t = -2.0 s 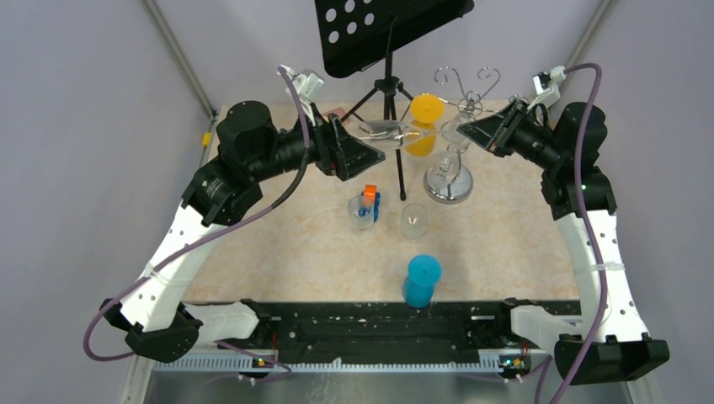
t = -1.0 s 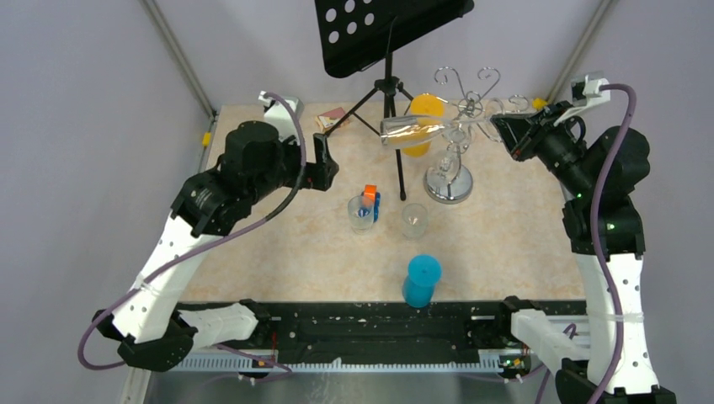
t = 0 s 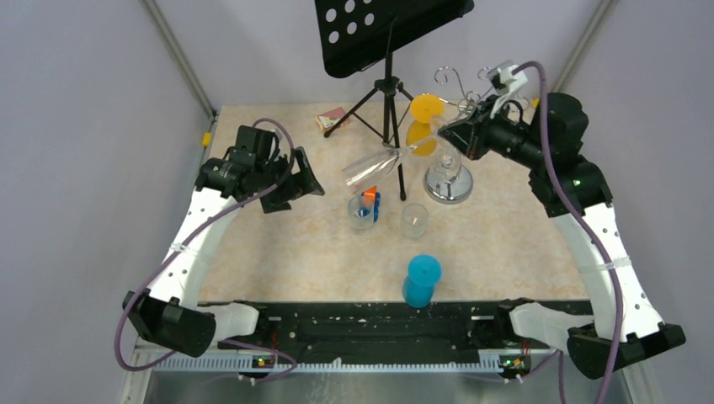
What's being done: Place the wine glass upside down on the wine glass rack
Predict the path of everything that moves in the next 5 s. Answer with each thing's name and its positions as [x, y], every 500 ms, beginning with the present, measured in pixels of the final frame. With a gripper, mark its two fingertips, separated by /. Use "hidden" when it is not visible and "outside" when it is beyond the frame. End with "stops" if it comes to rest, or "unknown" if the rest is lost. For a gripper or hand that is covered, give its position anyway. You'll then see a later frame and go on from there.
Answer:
clear champagne flute: [385, 162] [365, 216] [374, 218] [389, 209] [404, 201] stops
robot's left gripper: [293, 204]/[322, 190] [294, 203]/[322, 187] [317, 199]/[337, 180] [346, 182]/[359, 162] [372, 171]/[383, 152] [393, 175]/[403, 160] [403, 178]/[406, 173] [406, 177]/[406, 177] stops
robot's right gripper: [439, 130]/[440, 129] [399, 168]/[400, 167] [401, 174]/[402, 173] [410, 172]/[411, 171] [406, 181]/[407, 180] [402, 187]/[402, 187] [402, 188]/[402, 187] [404, 186]/[404, 186] [401, 202]/[405, 176] [384, 214]/[394, 178] [373, 218]/[390, 177]

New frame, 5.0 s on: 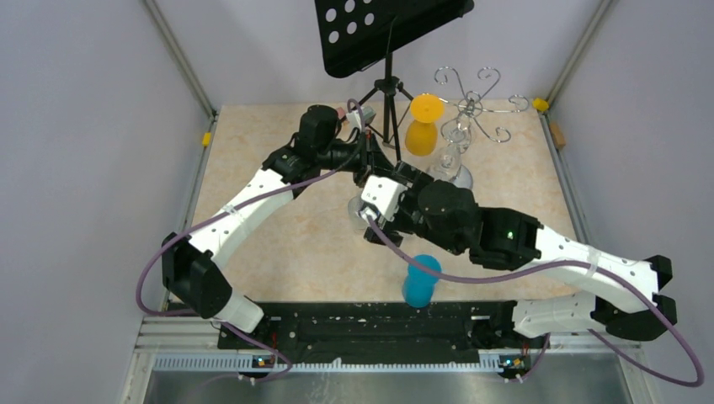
clear champagne flute: [407, 201] [406, 203] [406, 204] [410, 206] [414, 205] [417, 204] [419, 203] [420, 202] [427, 198] [447, 190] [466, 182]
robot's left gripper: [406, 181]/[407, 181] [406, 182]/[406, 181] [406, 182]/[406, 182] [409, 182]/[409, 182] [417, 189]/[417, 189] [420, 182]/[420, 182] [421, 181]/[422, 180] [417, 184]/[427, 173] [405, 178]/[422, 174] [369, 173]/[397, 180] [351, 164]/[382, 173]
robot's right gripper: [373, 217]/[391, 177] [384, 207]/[408, 176] [406, 189]/[430, 171] [423, 184]/[439, 184] [429, 181]/[434, 184] [428, 184]/[431, 187] [429, 185]/[429, 185] [429, 189]/[429, 189] [435, 187]/[435, 187] [449, 187]/[449, 187] [473, 180]/[473, 180]

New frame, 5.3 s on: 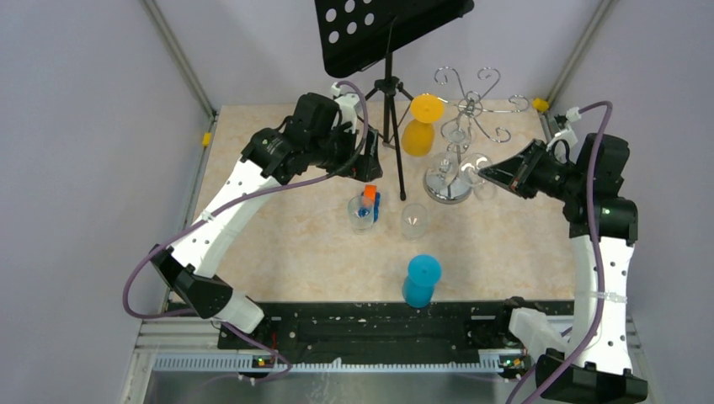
clear champagne flute: [480, 176] [498, 163] [514, 151] [522, 134] [523, 123] [513, 124] [502, 125] [495, 129] [493, 133] [495, 137] [503, 140]
robot's left gripper: [350, 164]/[381, 173] [351, 165]/[382, 173] [351, 165]/[382, 173] [353, 165]/[384, 173] [361, 163]/[392, 167] [368, 169]/[397, 170] stops
robot's right gripper: [482, 171]/[482, 171] [496, 159]/[496, 159] [517, 146]/[517, 146] [522, 128]/[522, 128] [524, 117]/[524, 117] [512, 118]/[512, 118] [502, 114]/[502, 114] [493, 118]/[493, 118] [492, 121]/[492, 121] [494, 128]/[494, 128] [500, 133]/[500, 133]

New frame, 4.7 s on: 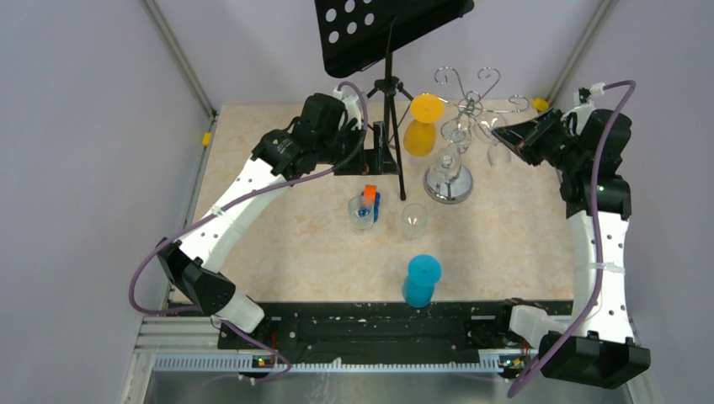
clear champagne flute: [496, 138] [509, 142] [508, 148] [507, 156] [505, 163] [497, 162] [494, 159] [486, 157] [490, 163] stops
robot's left gripper: [369, 171]/[398, 170] [369, 171]/[399, 170] [369, 171]/[399, 170] [370, 171]/[399, 170] [370, 171]/[399, 170] [370, 172]/[399, 170] [370, 174]/[399, 173] [368, 179]/[398, 178] [358, 197]/[388, 198] [354, 204]/[385, 207] [355, 205]/[386, 207]
robot's right gripper: [496, 131]/[496, 131] [506, 133]/[506, 133] [507, 129]/[507, 129] [507, 127]/[507, 127] [506, 125]/[509, 128] [505, 121]/[515, 132] [502, 118]/[523, 139] [504, 117]/[527, 136] [502, 108]/[525, 125] [500, 115]/[504, 118] [497, 115]/[499, 116]

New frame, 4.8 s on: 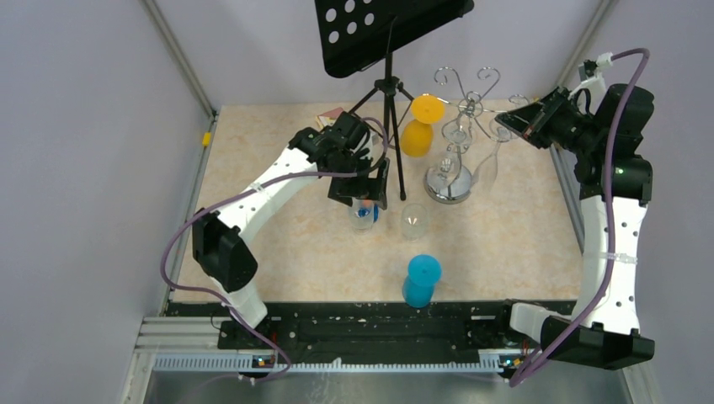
clear textured wine glass: [361, 213] [361, 213] [361, 213] [361, 213] [361, 213] [360, 211] [375, 175] [397, 142] [406, 130] [412, 122] [412, 123]
blue and orange toy car: [369, 203] [369, 203] [369, 203] [369, 203] hidden hidden [366, 231] [363, 243] [362, 255] [360, 264] [360, 264]
robot's left gripper: [355, 204]/[385, 206] [355, 204]/[386, 207] [361, 202]/[390, 205] [366, 211]/[389, 215] [373, 219]/[376, 220] [370, 216]/[373, 217] [371, 177]/[374, 178] [403, 139]/[406, 140] [419, 120]/[421, 120] stops
robot's right gripper: [498, 116]/[498, 116] [491, 110]/[507, 124] [491, 106]/[508, 122] [491, 108]/[508, 123] [492, 110]/[509, 125] [493, 108]/[511, 122] [492, 109]/[509, 122] [486, 112]/[501, 123] [462, 120]/[474, 129] [434, 128]/[446, 133] [435, 134]/[436, 134]

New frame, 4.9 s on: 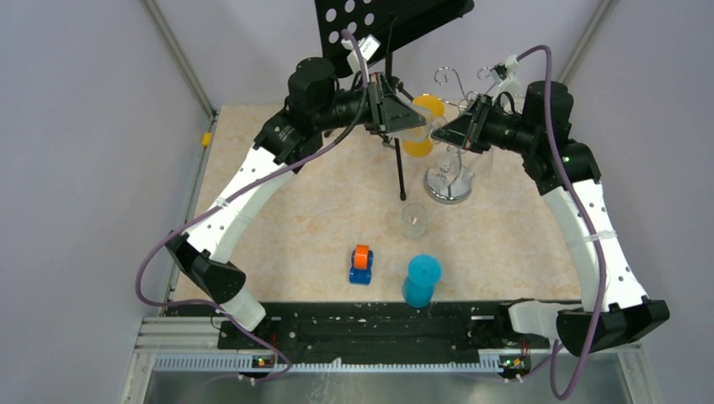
clear textured wine glass: [412, 123] [414, 123] [416, 121] [418, 119] [407, 136] [385, 168] [372, 199] [376, 206] [382, 205] [384, 205] [388, 205]
robot's left gripper: [423, 119]/[424, 118] [422, 121]/[426, 121] [400, 121]/[412, 119] [366, 140]/[387, 142] [328, 143]/[359, 150] [318, 151]/[351, 153] [310, 157]/[339, 150] [339, 166]/[358, 154] [365, 178]/[376, 168] [381, 185]/[386, 181] [390, 191]/[390, 190]
robot's right gripper: [435, 133]/[435, 133] [436, 137]/[436, 137] [446, 133]/[446, 133] [444, 125]/[445, 125] [435, 125]/[435, 125] [420, 141]/[420, 140] [387, 180]/[387, 179] [388, 191]/[388, 191] [391, 190]/[391, 189] stops

